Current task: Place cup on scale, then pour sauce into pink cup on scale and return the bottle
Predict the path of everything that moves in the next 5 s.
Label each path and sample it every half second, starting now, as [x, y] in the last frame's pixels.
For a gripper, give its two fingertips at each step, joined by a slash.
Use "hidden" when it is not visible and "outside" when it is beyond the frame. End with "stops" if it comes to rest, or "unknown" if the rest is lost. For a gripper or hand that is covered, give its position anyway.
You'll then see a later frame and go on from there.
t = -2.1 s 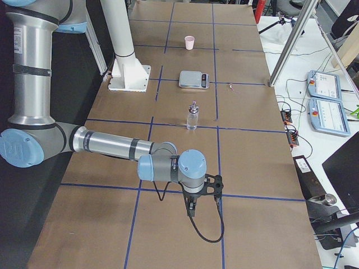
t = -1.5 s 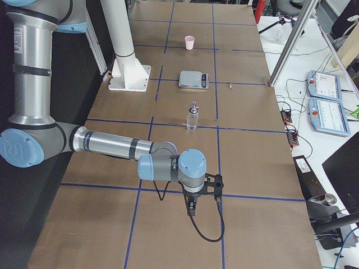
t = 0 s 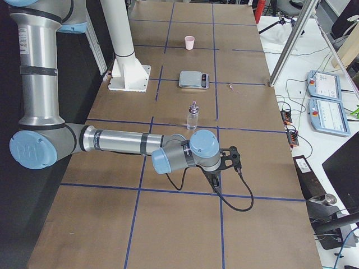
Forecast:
pink cup: [190, 43] [190, 43] [190, 43] [190, 43] [190, 43] [190, 43] [190, 42] [192, 42] [193, 42] [197, 44] [198, 50]
right gripper: [217, 193]/[217, 188] [215, 188]/[215, 182] [214, 182]/[213, 177] [212, 179]/[211, 174] [210, 181]/[210, 176] [208, 182]/[208, 177] [208, 183]/[207, 178] stops
left gripper: outside outside outside [202, 26]/[204, 24] [198, 31]/[200, 29] [194, 36]/[195, 34] [192, 38]/[193, 36] [193, 38]/[194, 36] [194, 37]/[195, 35] [199, 39]/[200, 38] [200, 44]/[201, 43]

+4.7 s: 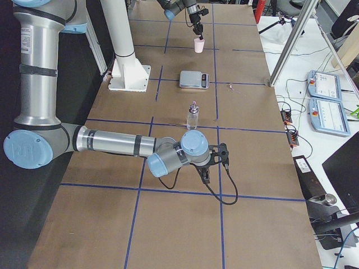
pink cup: [199, 45] [197, 53] [195, 61] [193, 69] stops
right gripper: [206, 184]/[206, 179] [206, 184]/[205, 179] [205, 185]/[205, 179] [204, 185]/[204, 180] [204, 185]/[204, 180] [204, 185]/[204, 180] [204, 185]/[204, 180] [204, 184]/[204, 179] [204, 183]/[204, 178] [205, 182]/[204, 177] [203, 176]/[203, 171]
left gripper: [201, 40]/[202, 39] [199, 48]/[200, 46] [196, 56]/[198, 54] [194, 63]/[195, 62] [195, 64]/[196, 62] [195, 64]/[197, 62] [195, 65]/[197, 62] [193, 61]/[195, 58] [202, 43]/[204, 41] [211, 26]/[212, 24] outside

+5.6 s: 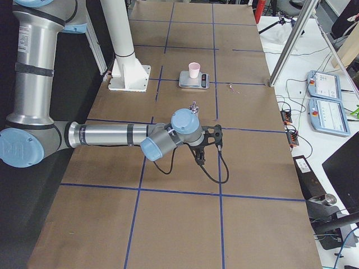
right gripper: [201, 165]/[201, 160] [193, 148]/[195, 144] [185, 131]/[188, 127] [178, 122]/[182, 118] [173, 123]/[178, 119] [178, 123]/[182, 119] [182, 124]/[186, 119] [186, 124]/[189, 119] [189, 124]/[191, 119] [191, 124]/[194, 118] [193, 123]/[195, 117]

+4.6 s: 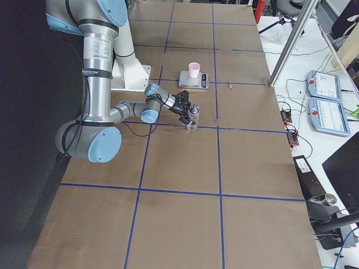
clear glass sauce bottle: [193, 117] [194, 116] [196, 114] [200, 107] [204, 100] [206, 97] [208, 94] [209, 90] [211, 80] [208, 78] [206, 77]
right gripper: [192, 124]/[194, 118] [194, 123]/[195, 117] [197, 120]/[198, 114] [202, 112]/[202, 106] [207, 104]/[205, 99] [209, 101]/[207, 96] [211, 98]/[209, 93] [213, 94]/[210, 89] [213, 82]/[210, 78] [211, 80]/[207, 75] [208, 79]/[206, 74]

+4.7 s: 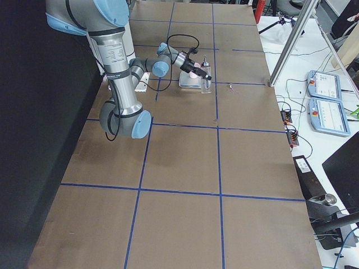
clear glass sauce bottle: [206, 77] [206, 77] [206, 77] [206, 76] [206, 74] [206, 72] stops
right gripper: [210, 79]/[205, 75] [207, 79]/[207, 73] [204, 78]/[209, 72] [202, 78]/[210, 71] [202, 76]/[210, 68] [202, 74]/[210, 65] stops

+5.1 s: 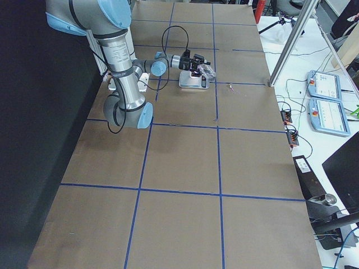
clear glass sauce bottle: [206, 71] [203, 71] [200, 71] [197, 72] [195, 75] [193, 88] [193, 98] [193, 107] [193, 108] stops
right gripper: [203, 73]/[210, 64] [202, 73]/[205, 66] [202, 73]/[201, 68] [200, 74]/[197, 70] [196, 78]/[195, 73] [194, 93]/[194, 87] [194, 104]/[194, 98] [194, 112]/[195, 107] [193, 113]/[194, 108] stops

